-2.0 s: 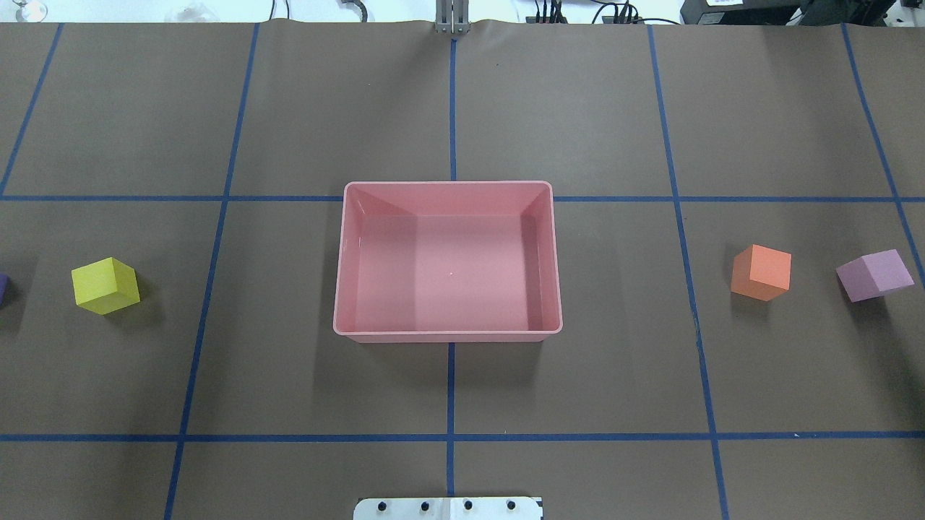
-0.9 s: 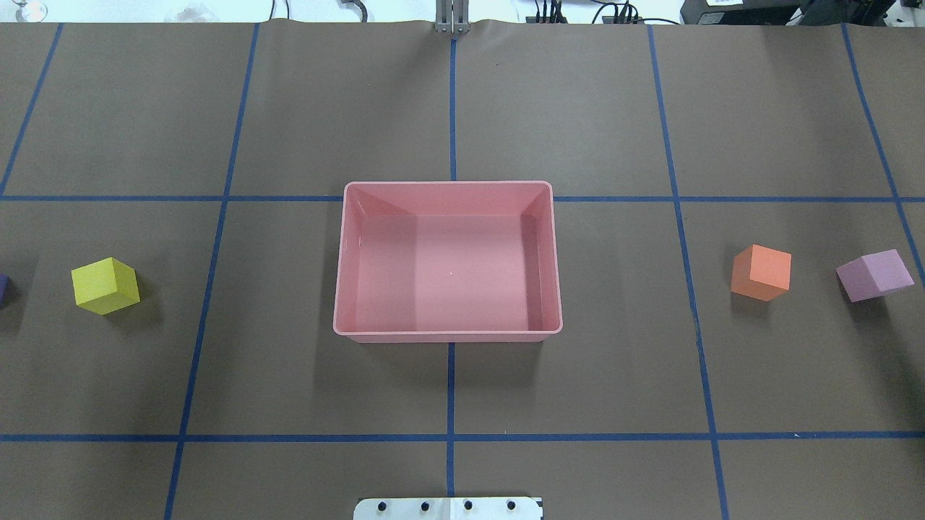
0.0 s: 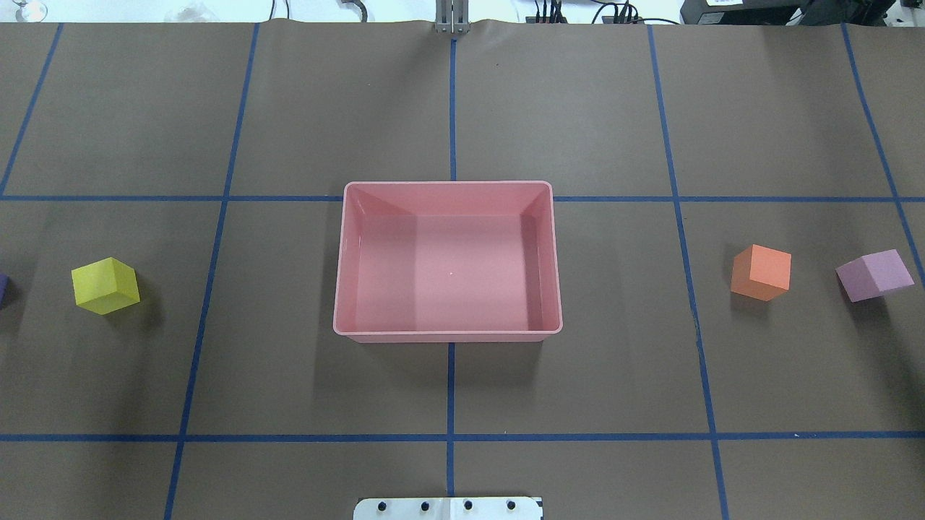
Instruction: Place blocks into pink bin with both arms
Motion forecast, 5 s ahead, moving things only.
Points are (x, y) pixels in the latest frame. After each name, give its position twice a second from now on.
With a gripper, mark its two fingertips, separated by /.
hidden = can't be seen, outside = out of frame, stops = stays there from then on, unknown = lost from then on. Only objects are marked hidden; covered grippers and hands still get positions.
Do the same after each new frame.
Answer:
purple block: (1, 289) (1, 289) (1, 289) (1, 286) (0, 283) (9, 264) (79, 229) (263, 240) (370, 256) (415, 261) (444, 263)
robot's left gripper: outside outside outside outside outside outside/(1, 268) (50, 230)/(82, 224) (253, 246)/(287, 233) (374, 265)/(409, 253) (306, 276)/(365, 263) (167, 266)/(229, 268)

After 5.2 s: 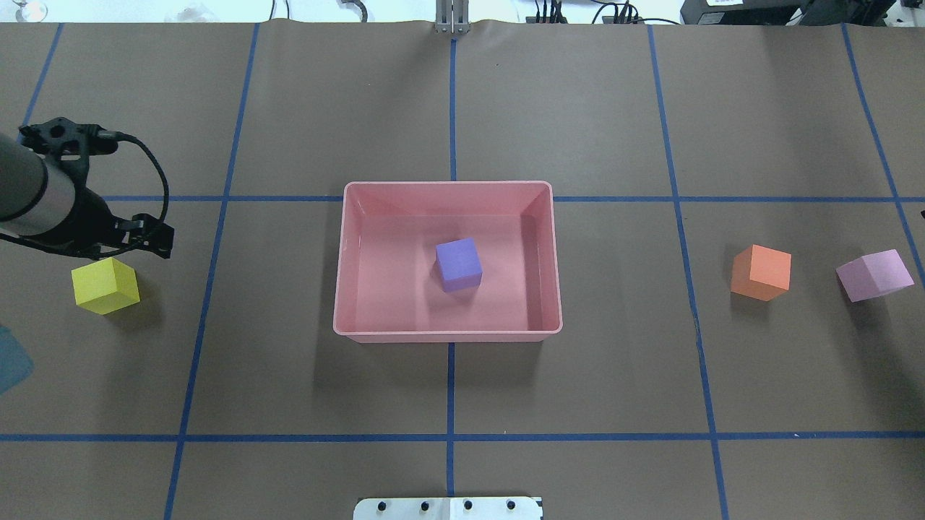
yellow block: (106, 286) (106, 286) (106, 286) (106, 286) (107, 286) (119, 282) (180, 261) (275, 246) (422, 289) (429, 301) (429, 302)
robot's left gripper: (107, 253)/(172, 253) (59, 258)/(121, 253) (66, 264)/(123, 257) (71, 269)/(127, 260) (81, 278)/(134, 269) (96, 286)/(139, 279) (128, 278)/(165, 271) (258, 245)/(298, 233) (363, 256)/(414, 236) (272, 253)/(335, 242) (67, 206)/(130, 221)
robot's right gripper: outside outside outside outside outside outside (924, 221)/outside (922, 222)/outside (912, 218)/outside (856, 215)/(907, 204) (770, 230)/(822, 230)

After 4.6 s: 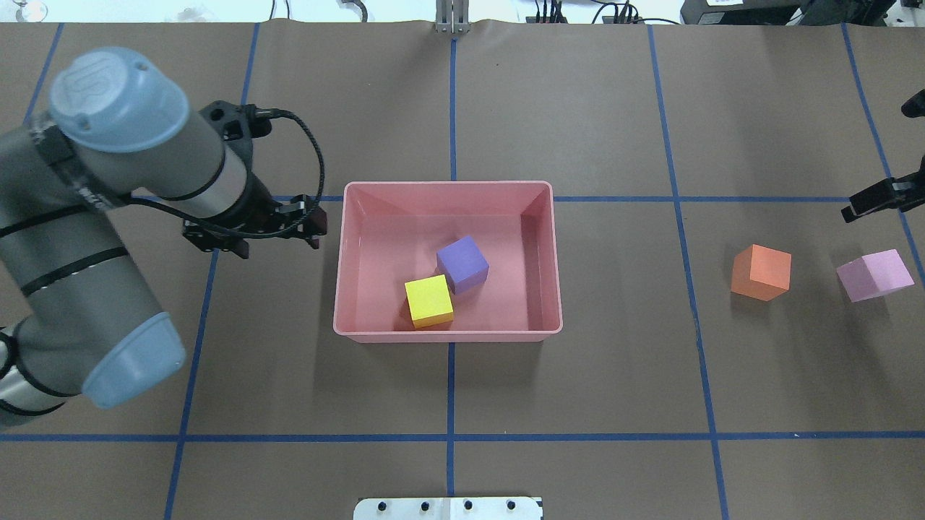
orange block: (762, 273) (762, 273) (762, 273) (762, 272) (762, 269) (762, 269) (762, 269) (761, 268) (745, 257) (683, 244) (576, 243)
robot's left gripper: (247, 249)/(311, 242) (45, 201)/(107, 218) outside/(54, 210) outside/(52, 210) outside/(53, 211) outside/(53, 211) outside/(53, 212) outside/(54, 212) outside/(54, 213) outside/(48, 217) outside/(48, 219)
robot's right gripper: (844, 216)/(895, 206) (762, 233)/(814, 234) (755, 256)/(810, 260) (748, 268)/(804, 273) (746, 265)/(802, 269) (752, 264)/(808, 269) (744, 264)/(799, 269) (739, 277)/(793, 279) (728, 273)/(764, 274) (672, 241)/(708, 245) (538, 229)/(575, 240)

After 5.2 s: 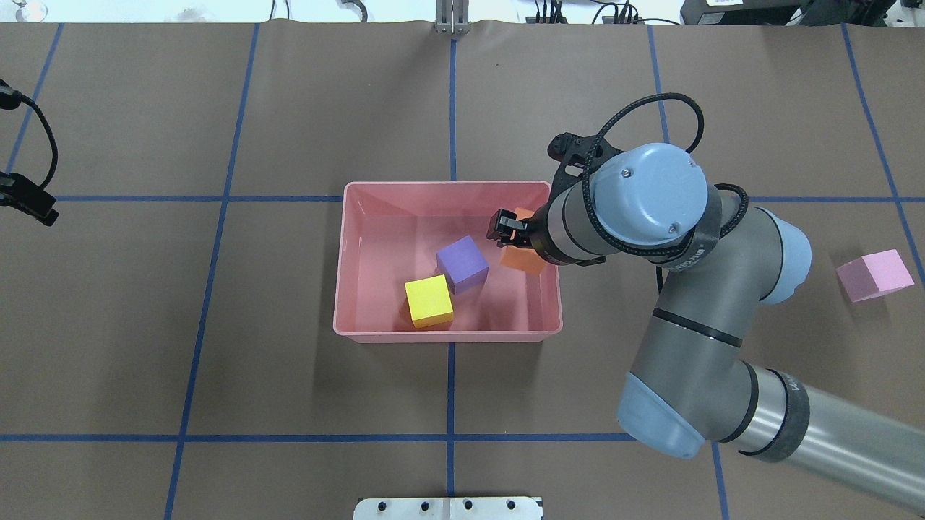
orange block: (526, 243) (508, 271) (490, 299) stops
robot's right gripper: (508, 241)/(551, 253) (529, 244)/(588, 254) (658, 206)/(717, 196) (781, 197)/(837, 178) (842, 219)/(893, 200) (873, 248)/outside (873, 249)/(924, 241) (865, 255)/(915, 248) (857, 269)/(907, 260) (854, 284)/(903, 272) (854, 287)/(899, 275)

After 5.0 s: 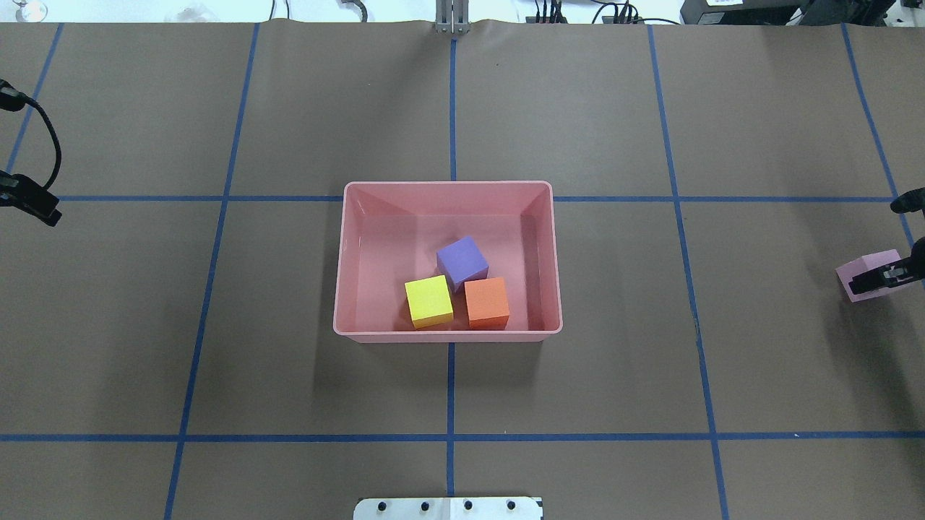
pink block: (874, 276) (842, 257) (757, 213) (626, 199) (519, 225) (510, 226) (503, 227) stops
robot's left gripper: outside/(53, 219) outside/(54, 219) outside/(54, 219) outside/(54, 218) (3, 197)/(59, 216) (6, 196)/(61, 215) (4, 197)/(59, 215) outside/(54, 216) outside outside outside
robot's right gripper: (855, 287)/(900, 275) (830, 268)/(860, 260) (743, 218)/(772, 218) (605, 204)/(635, 210) (501, 228)/(533, 236) (489, 237)/(541, 250) (548, 224)/(604, 227) (673, 209)/(729, 198) (802, 222)/(854, 204) (895, 230)/outside outside

